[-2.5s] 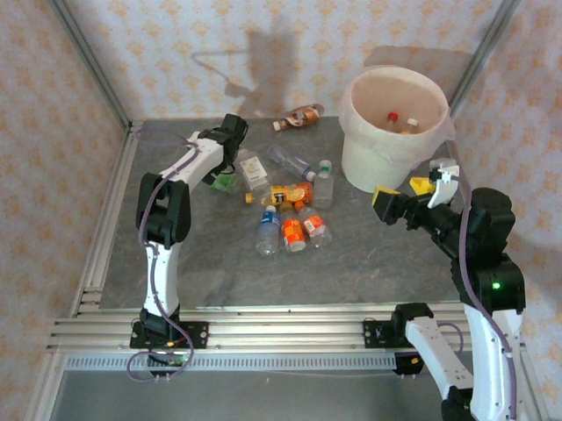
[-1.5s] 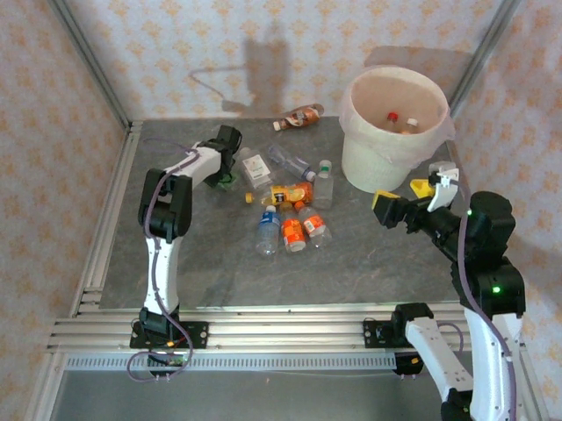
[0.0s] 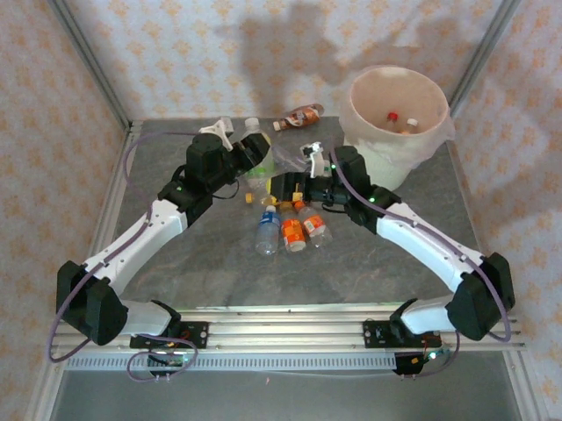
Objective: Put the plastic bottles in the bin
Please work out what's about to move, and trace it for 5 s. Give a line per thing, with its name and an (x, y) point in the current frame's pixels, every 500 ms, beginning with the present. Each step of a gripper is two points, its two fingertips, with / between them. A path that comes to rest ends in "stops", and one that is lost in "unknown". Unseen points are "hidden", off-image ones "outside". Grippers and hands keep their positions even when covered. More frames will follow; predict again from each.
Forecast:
clear bottle with green label: (257, 156) (262, 155) (266, 156) (271, 156) (286, 158) (313, 129) (370, 91) (400, 86) (387, 115) (386, 128) (386, 128)
robot's left gripper: (255, 147)/(266, 139) (261, 147)/(271, 139) (267, 148)/(277, 140) (267, 151)/(282, 139) (256, 151)/(275, 135) (214, 163)/(236, 145) (180, 191)/(203, 169) (177, 195)/(200, 173) (179, 199)/(202, 177) (186, 202)/(210, 180) (205, 204)/(229, 183)
robot's right gripper: (268, 185)/(288, 183) (258, 180)/(277, 174) (257, 175)/(273, 171) (263, 175)/(276, 172) (277, 176)/(292, 173) (302, 148)/(319, 146) (354, 93)/(373, 93) (397, 102)/(414, 103) (392, 112)/(419, 115) (396, 105)/(428, 112) (370, 136)/(402, 143)

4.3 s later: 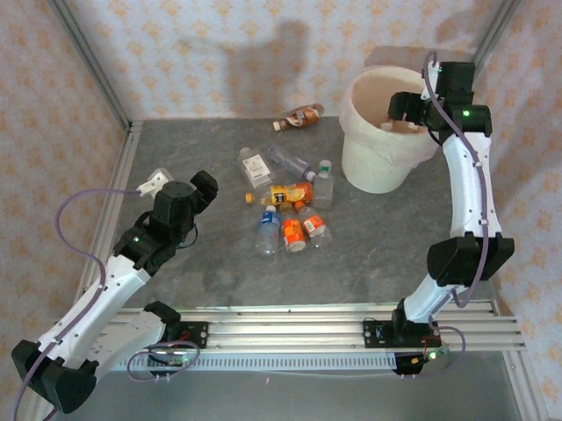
orange-label bottle with orange cap: (313, 225) (313, 225) (313, 225) (313, 225) (314, 224) (319, 213) (345, 166) (370, 119) (394, 83) (406, 96) (391, 107)
robot's left gripper: (181, 200)/(205, 177) (199, 203)/(223, 182) (214, 205)/(237, 184) (219, 206)/(241, 184) (220, 206)/(242, 184) (220, 207)/(242, 185) (221, 209)/(243, 187) (224, 211)/(247, 191) (231, 218)/(255, 199) (231, 220)/(256, 201) (240, 219)/(266, 203)
robot's right gripper: (396, 106)/(427, 110) (383, 117)/(415, 127) (331, 178)/(358, 180) (307, 215)/(328, 215) (305, 226)/(324, 226) (309, 221)/(324, 220) (310, 180)/(324, 178) (343, 110)/(361, 109) (387, 90)/(405, 91) (399, 101)/(414, 96) (385, 120)/(401, 111)

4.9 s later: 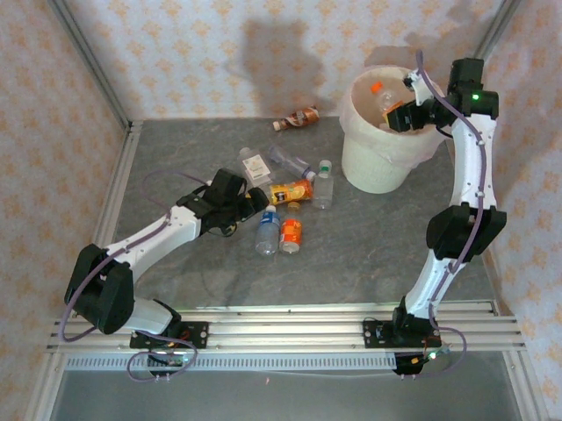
clear bottle with blue label: (268, 232) (268, 232) (268, 232) (270, 232) (279, 216) (288, 201) (300, 183) (315, 166) (321, 160) (325, 157) (342, 142)
orange-label bottle with yellow cap: (291, 228) (291, 228) (291, 228) (292, 228) (296, 226) (300, 224) (304, 224) (303, 228) (303, 229) (302, 227) (301, 224)
robot's left gripper: (237, 219)/(263, 202) (240, 220)/(266, 206) (246, 230)/(273, 220) (256, 244)/(282, 238) (267, 242)/(282, 239) (272, 226)/(288, 224) (294, 199)/(307, 201) (309, 183)/(319, 187) (315, 181)/(323, 185) (315, 181)/(326, 185) (303, 181)/(320, 186)
robot's right gripper: (387, 118)/(402, 111) (380, 119)/(399, 109) (395, 93)/(426, 94) (384, 98)/(407, 110) (385, 122)/(408, 136) (380, 126)/(402, 139) (348, 140)/(368, 151) (306, 154)/(324, 160) (303, 155)/(312, 158) (306, 151)/(317, 155) (326, 130)/(341, 134)

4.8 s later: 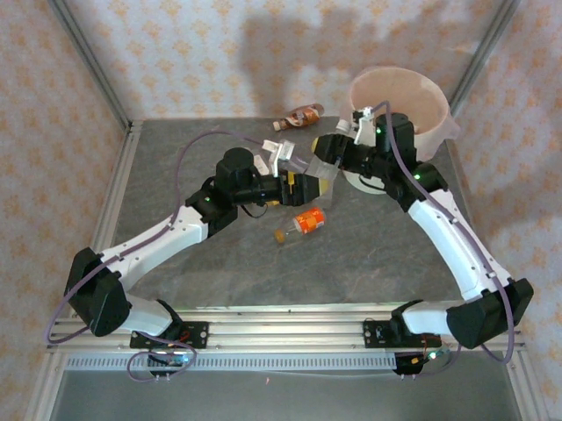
clear bottle with blue label: (329, 153) (360, 125) (392, 96) (407, 82) (402, 95) (391, 112) (387, 117) stops
robot's left gripper: (312, 180)/(327, 184) (275, 181)/(299, 180) (240, 199)/(266, 188) (225, 203)/(251, 190) (217, 205)/(241, 191) (216, 209)/(240, 194) (219, 212)/(244, 198) (239, 206)/(266, 193) (227, 221)/(254, 204) (224, 225)/(250, 208) (224, 227)/(250, 210)
robot's right gripper: (315, 145)/(328, 149) (357, 98)/(372, 106) (405, 68)/(409, 86) (415, 63)/(411, 83) (419, 61)/(411, 94) (421, 57)/(412, 91) (407, 53)/(413, 88) (312, 123)/(344, 125) (310, 200)/(336, 218) (292, 213)/(311, 235) (298, 205)/(313, 222)

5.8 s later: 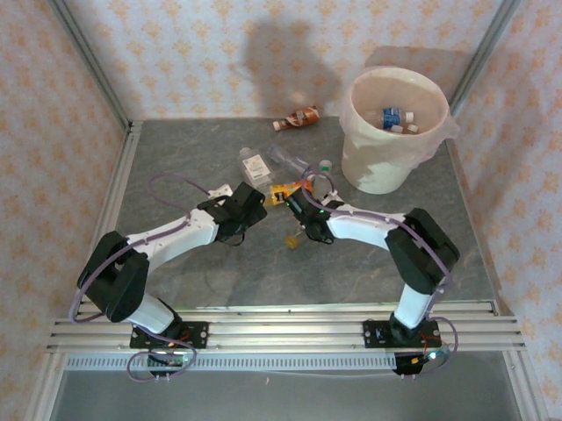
orange-label bottle with yellow cap: (309, 225) (323, 179) (370, 126) (408, 92) (424, 84) (423, 107) (414, 129) hidden hidden hidden hidden
robot's left gripper: (228, 226)/(255, 210) (235, 213)/(260, 194) (233, 214)/(258, 196) (234, 215)/(259, 197) (231, 217)/(256, 199) (230, 217)/(255, 199) (230, 217)/(255, 199) (233, 220)/(258, 201) (238, 217)/(260, 197) (235, 220)/(256, 199) (235, 220)/(256, 198)
robot's right gripper: (306, 213)/(318, 224) (320, 169)/(332, 179) (372, 103)/(389, 111) (407, 68)/(426, 74) (429, 77)/(448, 79) (426, 90)/(447, 92) (427, 92)/(454, 96) (431, 85)/(465, 95) (372, 97)/(407, 102) (316, 157)/(348, 151) (314, 194)/(343, 191)

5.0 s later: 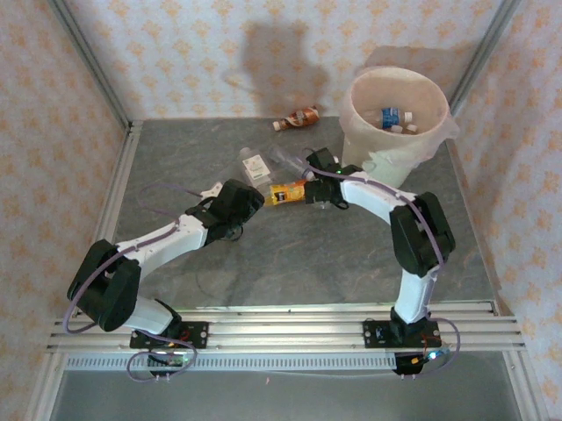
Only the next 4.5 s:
clear bottle with green neck band: (323, 185) (328, 191) (332, 199) (334, 205) (332, 183) (341, 134) (364, 101) (392, 86) (380, 105) hidden
robot's left gripper: (235, 220)/(256, 198) (234, 220)/(255, 199) (234, 220)/(255, 199) (235, 221)/(256, 200) (232, 212)/(253, 191) (231, 212)/(253, 191) (229, 213)/(251, 193) (225, 215)/(247, 194) stops
robot's right gripper: (314, 194)/(343, 191) (319, 191)/(338, 192) (326, 210)/(347, 210) (321, 206)/(347, 205) (326, 198)/(342, 197) (321, 136)/(338, 136) (373, 79)/(389, 84) (380, 90)/(395, 93) (363, 104)/(381, 106) (358, 105)/(379, 108)

